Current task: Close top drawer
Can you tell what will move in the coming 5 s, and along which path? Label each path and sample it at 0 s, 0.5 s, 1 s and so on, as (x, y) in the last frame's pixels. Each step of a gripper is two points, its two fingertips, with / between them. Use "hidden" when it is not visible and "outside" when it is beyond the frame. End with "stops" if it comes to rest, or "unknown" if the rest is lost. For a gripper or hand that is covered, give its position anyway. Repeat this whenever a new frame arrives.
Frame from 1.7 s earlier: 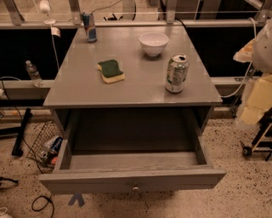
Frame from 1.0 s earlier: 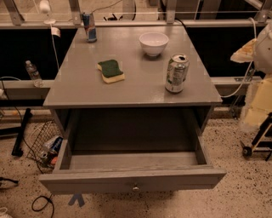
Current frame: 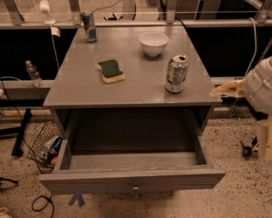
robot gripper: (210, 94)/(264, 163) (207, 96)/(264, 163) (200, 108)/(264, 168) (191, 132)/(263, 177) (187, 158)/(261, 186) (185, 174)/(259, 192) (182, 181)/(254, 191) (177, 191)/(247, 192) (167, 200)/(232, 193) (165, 201)/(215, 194) (171, 198)/(197, 195)

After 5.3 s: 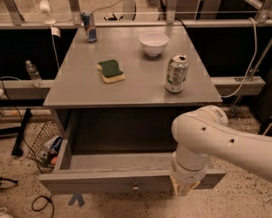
grey wooden top drawer: (134, 150) (134, 150) (134, 150) (134, 148) (134, 143) (134, 139) (133, 134) (133, 134) (133, 129) (133, 124) (133, 120)
robot gripper: (177, 195)/(183, 195) (178, 196)/(184, 197) (178, 192)/(182, 193) (175, 184)/(179, 185) (171, 173)/(175, 175) (169, 166)/(173, 167) (167, 158)/(170, 160) (167, 157)/(171, 159) (167, 150)/(170, 151) (165, 142)/(169, 144) (162, 139)/(165, 140)

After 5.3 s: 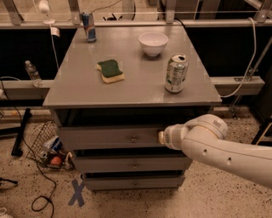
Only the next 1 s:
robot gripper: (159, 136)/(163, 138) (166, 139)/(169, 141) (173, 142)/(176, 143)

